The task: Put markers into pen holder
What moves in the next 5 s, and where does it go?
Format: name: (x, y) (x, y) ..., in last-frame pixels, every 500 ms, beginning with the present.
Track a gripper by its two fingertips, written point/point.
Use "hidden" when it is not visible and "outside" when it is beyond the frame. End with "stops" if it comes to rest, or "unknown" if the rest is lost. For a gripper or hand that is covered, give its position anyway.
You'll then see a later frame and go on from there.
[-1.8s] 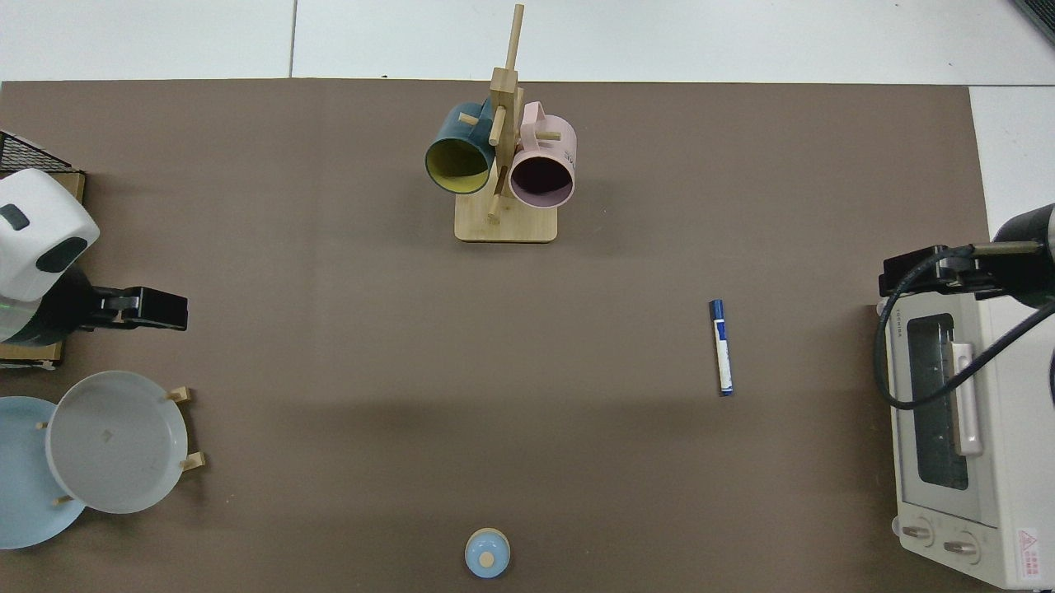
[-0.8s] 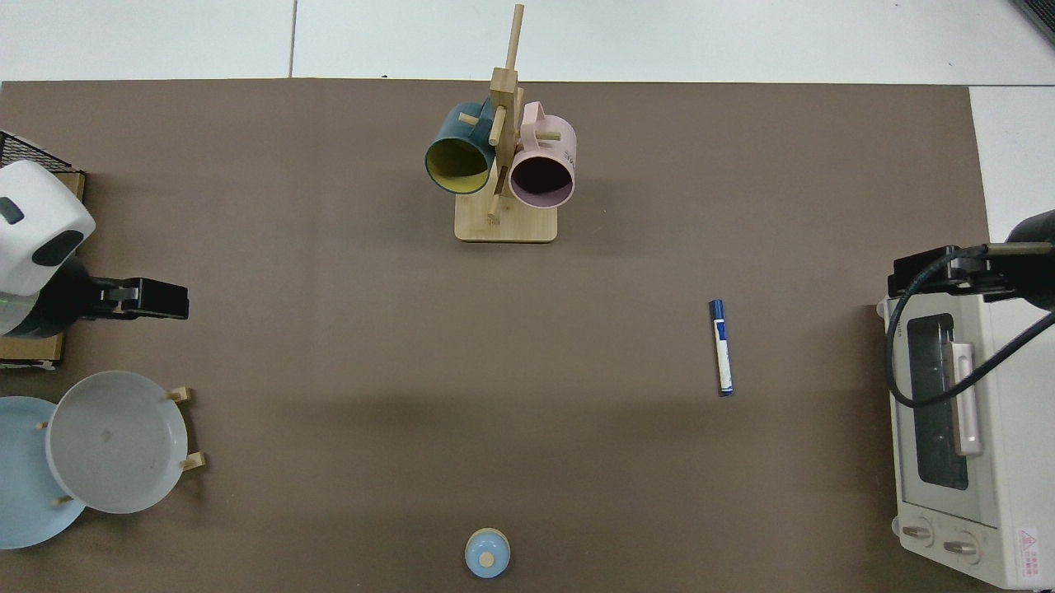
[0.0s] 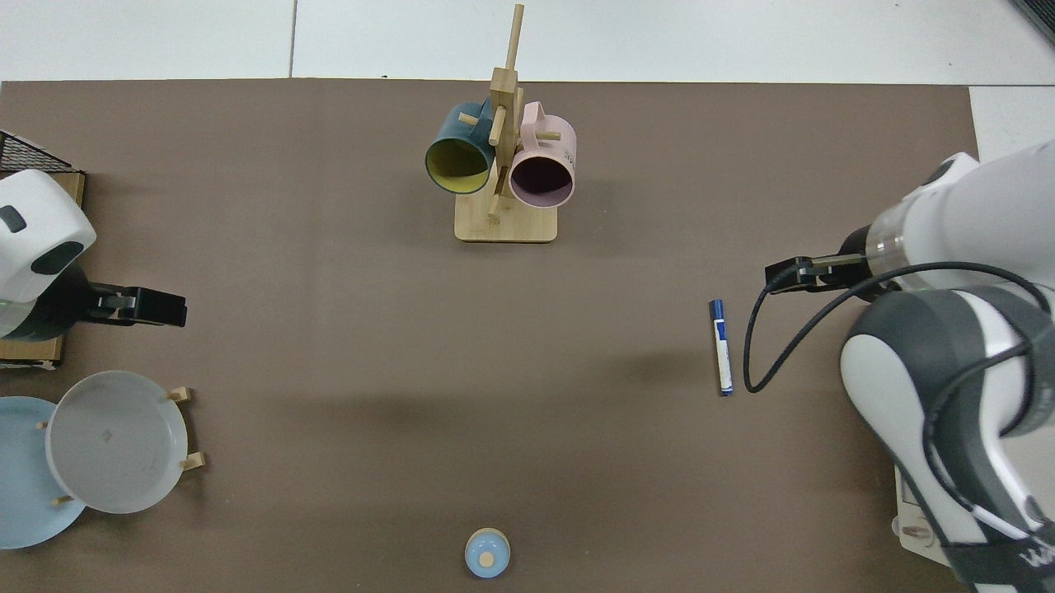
blue and white marker: (720, 346) (720, 346) (720, 346) hidden hidden hidden (712, 326) (681, 334) (634, 349) (591, 370) (558, 374)
robot's left gripper: (179, 318)/(93, 315) (180, 320)/(95, 316) (181, 321)/(96, 317) (183, 323)/(98, 319) (185, 325)/(100, 321) (185, 325)/(100, 321) (181, 321)/(96, 318) (166, 317)/(82, 318) (171, 311)/(87, 303) (253, 316)/(175, 299) (300, 326)/(223, 294)
robot's right gripper: (848, 283)/(774, 287) (795, 287)/(729, 292) (769, 300)/(709, 304) (751, 312)/(695, 316) (732, 315)/(708, 317) (725, 316)/(714, 316) (728, 292)/(717, 291) (685, 289)/(672, 287) (662, 298)/(650, 294) (618, 323)/(606, 316) (596, 325)/(584, 317)

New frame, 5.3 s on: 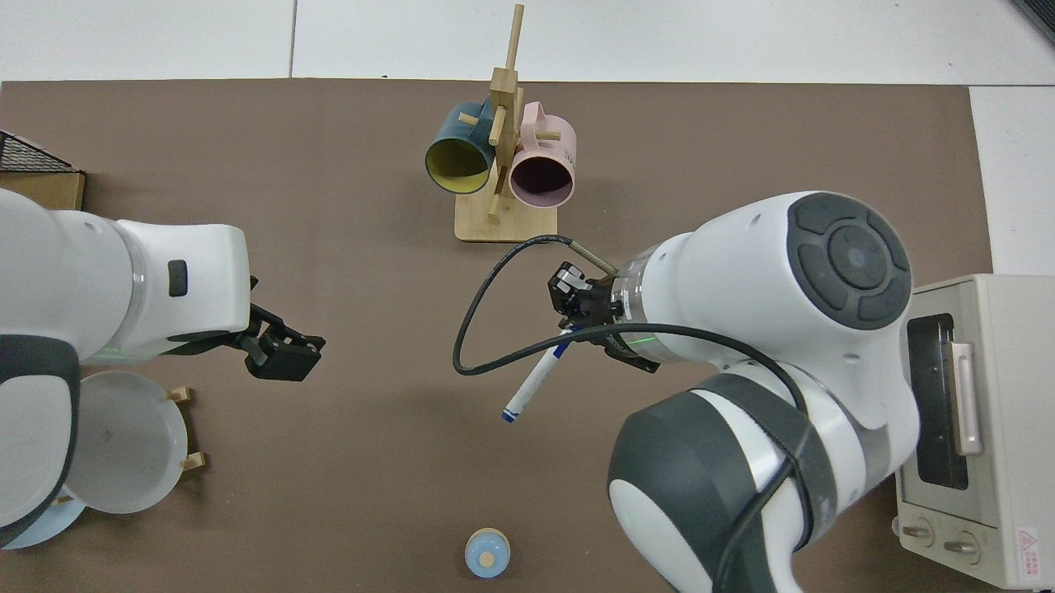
blue and white marker: (539, 376) (495, 381) (483, 362) (484, 360) (485, 359) (485, 358) (486, 356) (483, 352) (472, 349) (404, 340) (250, 315)
robot's left gripper: (318, 346)/(255, 290) (379, 369)/(332, 297) (442, 393)/(403, 316) (468, 402)/(438, 339) (466, 397)/(446, 354) (458, 381)/(451, 367) (458, 381)/(451, 367) (450, 378)/(443, 364) (440, 375)/(433, 360) (378, 366)/(372, 352) (208, 334)/(204, 318)
robot's right gripper: (576, 333)/(565, 323) (540, 344)/(531, 333) (525, 344)/(517, 331) (521, 346)/(514, 333) (521, 346)/(514, 333) (520, 346)/(514, 333) (530, 362)/(506, 316) (626, 365)/(572, 304) (783, 336)/(708, 305) (874, 306)/(789, 299) (912, 306)/(825, 299)

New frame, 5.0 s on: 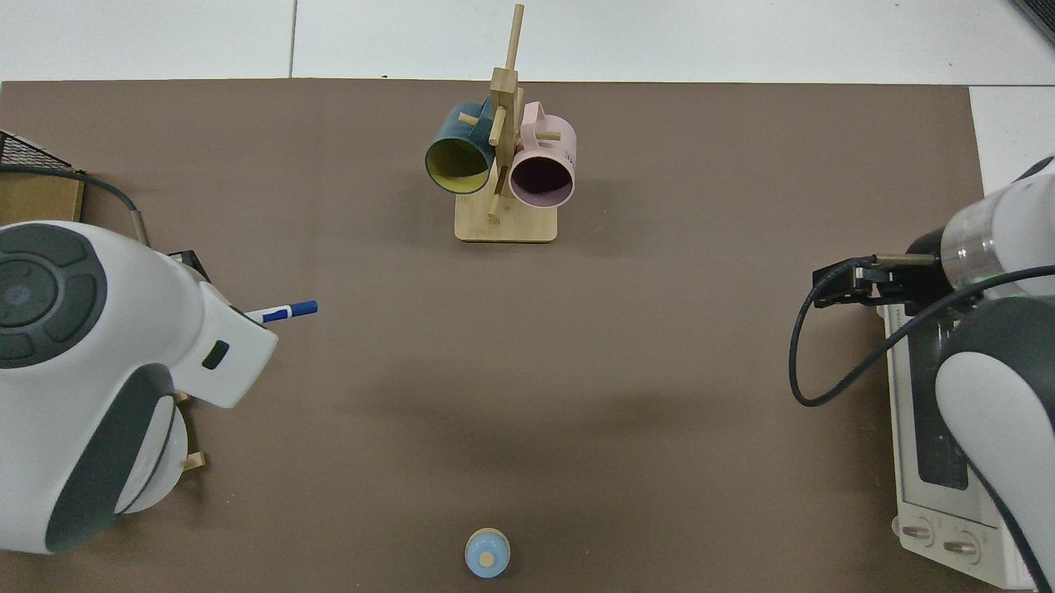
blue and white marker: (262, 316) (121, 300) (18, 275) hidden hidden hidden hidden hidden hidden hidden hidden
robot's left gripper: (222, 336)/(218, 321) (53, 315)/(53, 298) outside outside outside outside outside outside outside outside (139, 265)/(56, 226)
robot's right gripper: (906, 307)/(820, 300) (963, 301)/(873, 301) stops

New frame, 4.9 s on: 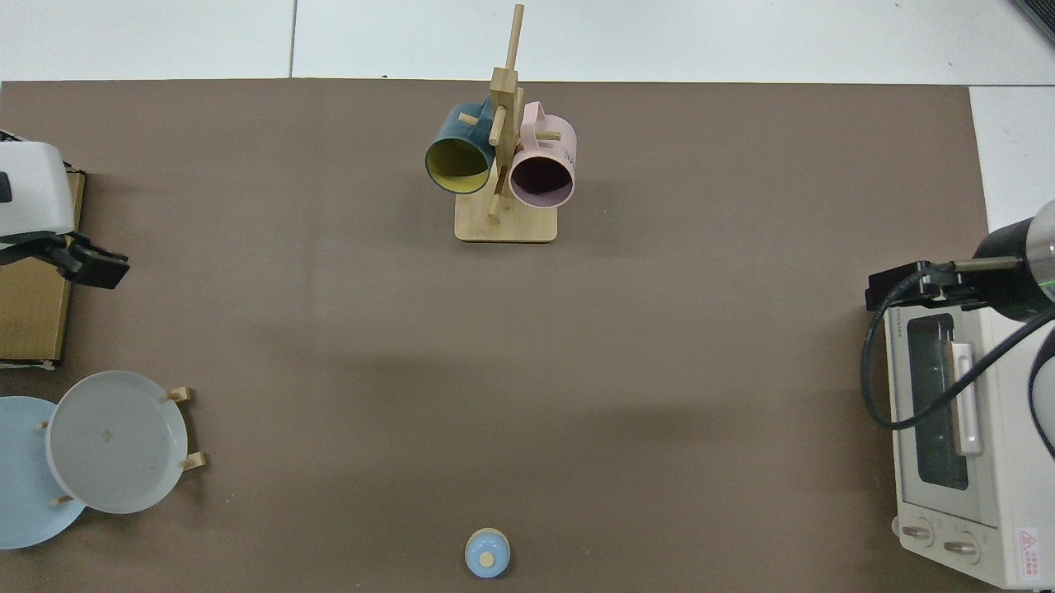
robot's left gripper: (111, 264)/(34, 214) (190, 266)/(102, 257) (201, 269)/(113, 265) (203, 270)/(114, 267) (199, 268)/(107, 266) (193, 268)/(100, 268) (185, 269)/(93, 271) (182, 271)/(89, 274) (200, 295)/(112, 292) (194, 301)/(107, 297) (189, 306)/(102, 301)

